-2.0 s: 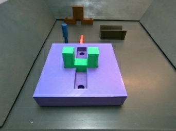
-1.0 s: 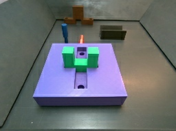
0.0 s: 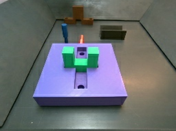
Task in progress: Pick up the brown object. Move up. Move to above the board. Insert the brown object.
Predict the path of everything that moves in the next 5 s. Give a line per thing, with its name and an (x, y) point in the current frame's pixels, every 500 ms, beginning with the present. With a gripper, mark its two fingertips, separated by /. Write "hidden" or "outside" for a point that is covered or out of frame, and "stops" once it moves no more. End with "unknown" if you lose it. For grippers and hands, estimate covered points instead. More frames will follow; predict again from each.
brown T-shaped block: (78, 16) (78, 16) (78, 16) (78, 16) (78, 16) (78, 16) (78, 16) (79, 16) (79, 16) (79, 12) (79, 8)
gripper: outside (86, 3)/(71, 2) (85, 5)/(71, 4) (86, 6)/(71, 5) (86, 7)/(72, 7) (86, 10)/(72, 10) (85, 13)/(72, 12) (82, 13)/(75, 12) (81, 13)/(75, 13) (82, 12)/(76, 12) (83, 6)/(76, 6)

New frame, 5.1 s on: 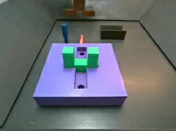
brown T-shaped block: (79, 7) hidden hidden hidden hidden hidden hidden (83, 9) (82, 20) (71, 30) (74, 38)
gripper: (82, 4)/(76, 3) outside outside outside outside outside outside outside (80, 7)/(77, 3) (69, 20)/(71, 14) (77, 34)/(78, 27)

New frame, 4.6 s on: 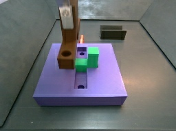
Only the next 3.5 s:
brown T-shaped block: (69, 32) (76, 40) (82, 47) (82, 53) (81, 58) (80, 62) stops
gripper: (69, 23)/(71, 16) (77, 36)/(78, 29) (82, 37)/(83, 30) (80, 43)/(81, 37) (79, 51)/(79, 44) (80, 52)/(80, 45) stops

